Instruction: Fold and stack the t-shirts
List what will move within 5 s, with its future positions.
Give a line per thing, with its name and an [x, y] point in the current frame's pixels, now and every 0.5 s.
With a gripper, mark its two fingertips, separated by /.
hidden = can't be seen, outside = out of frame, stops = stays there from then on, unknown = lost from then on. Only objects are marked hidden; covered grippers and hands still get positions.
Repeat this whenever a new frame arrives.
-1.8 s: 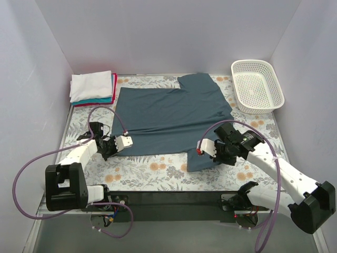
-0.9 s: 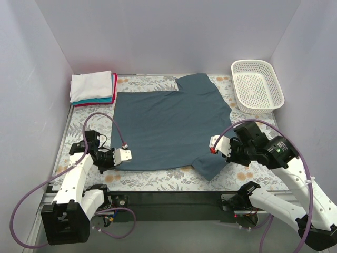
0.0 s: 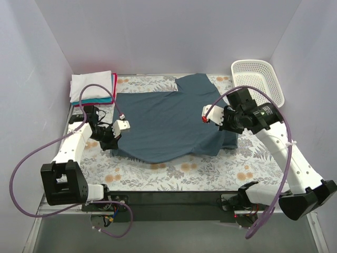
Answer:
robot's left gripper: [118, 147]/[118, 148] [117, 135]/[117, 136] [117, 131]/[118, 132] [117, 131]/[117, 132] [116, 133]/[117, 134] [112, 130]/[115, 133] [107, 127]/[114, 130] [113, 139]/[119, 141] [113, 144]/[116, 145] [112, 149]/[117, 151] [179, 127]/[181, 135]
robot's right gripper: [231, 126]/[231, 126] [228, 114]/[228, 114] [222, 109]/[222, 109] [221, 105]/[221, 105] [219, 106]/[219, 106] [217, 110]/[219, 99] [229, 124]/[234, 118] [229, 135]/[235, 132] [233, 146]/[233, 146] [235, 161]/[239, 158] [229, 140]/[232, 139]

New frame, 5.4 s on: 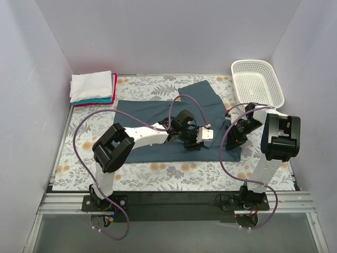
robot's left gripper: [201, 142]/[200, 150] [210, 142]/[209, 148] [210, 144]/[209, 149] [210, 144]/[209, 149] [208, 143]/[208, 146] [200, 125]/[200, 127] [194, 118]/[195, 121] [186, 118]/[190, 123] [193, 117]/[198, 121] [193, 122]/[196, 125] [195, 123]/[195, 124]

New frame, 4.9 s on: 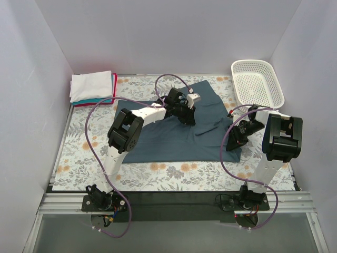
dark blue-grey t-shirt: [176, 127] [176, 127] [176, 127] [176, 127] [176, 128] [176, 130] [176, 134] stops
robot's left gripper: [195, 123]/[196, 124] [190, 125]/[191, 126] [187, 123]/[188, 124] [183, 119]/[188, 123] [135, 114]/[140, 116] [122, 143]/[128, 145] [118, 147]/[125, 150] [121, 98]/[131, 100] stops
robot's right gripper: [227, 150]/[229, 150] [227, 150]/[229, 150] [227, 150]/[229, 150] [227, 150]/[229, 150] [232, 140]/[234, 140] [231, 148]/[233, 148] [231, 149]/[235, 148] [224, 92]/[229, 91] [215, 95]/[222, 94] [211, 99]/[219, 97] [210, 97]/[212, 97]

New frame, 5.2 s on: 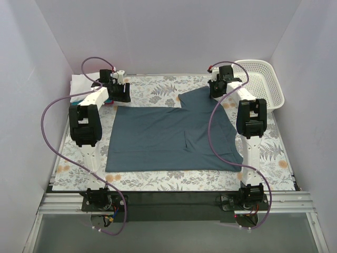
dark blue-grey t-shirt: [176, 134] [176, 134] [176, 134] [176, 134] [176, 134] [176, 134] [176, 134] [176, 135] [175, 138] [174, 141] [174, 144]
robot's left gripper: [122, 100]/[131, 101] [122, 105]/[128, 106] [119, 104]/[126, 106] [119, 102]/[125, 104] [120, 106]/[125, 109] [121, 106]/[122, 107] [120, 108]/[121, 108] [117, 104]/[118, 105] [113, 113]/[114, 114] [111, 117]/[112, 118] [110, 121]/[111, 122]
robot's right gripper: [211, 97]/[211, 97] [209, 98]/[209, 98] [209, 98]/[209, 98] [209, 98]/[209, 98] [209, 98]/[209, 98] [208, 99]/[208, 99] [210, 87]/[210, 87] [211, 92]/[211, 92] [216, 96]/[216, 96] [218, 102]/[218, 102] [219, 111]/[219, 111]

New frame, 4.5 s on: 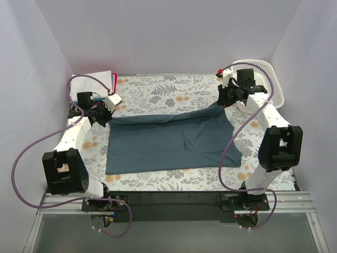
dark blue-grey t-shirt: [174, 141] [174, 144] [174, 146] [174, 145] [174, 145] [174, 146] stops
robot's left gripper: [111, 117]/[112, 118] [110, 122]/[111, 123] [111, 130]/[112, 131] [111, 130]/[111, 131] [108, 122]/[109, 123] [108, 128]/[109, 129] [108, 135]/[109, 136] [108, 134]/[109, 134] [111, 149]/[112, 150] [111, 137]/[115, 142] [136, 135]/[139, 138]
robot's right gripper: [218, 103]/[218, 103] [220, 111]/[220, 111] [220, 120]/[220, 120] [220, 120]/[220, 120] [221, 115]/[221, 115] [222, 122]/[222, 122] [223, 127]/[223, 127] [224, 127]/[224, 127] [223, 142]/[223, 142] [219, 136]/[224, 132] [217, 134]/[221, 132]

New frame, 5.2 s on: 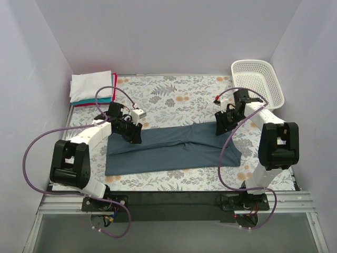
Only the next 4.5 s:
robot's left gripper: [139, 140]/[142, 142] [145, 157]/[147, 160] [175, 118]/[179, 122] [189, 124]/[194, 126] [193, 124]/[197, 126] [195, 125]/[197, 126] [193, 128]/[194, 129] [191, 148]/[191, 148] [191, 151]/[191, 152] [188, 142]/[189, 142]
robot's right gripper: [217, 134]/[221, 133] [223, 136]/[227, 135] [226, 134]/[231, 133] [228, 134]/[233, 134] [227, 135]/[231, 136] [228, 135]/[228, 135] [229, 131]/[229, 131] [230, 139]/[230, 139] [229, 138]/[229, 138] [228, 134]/[228, 134]

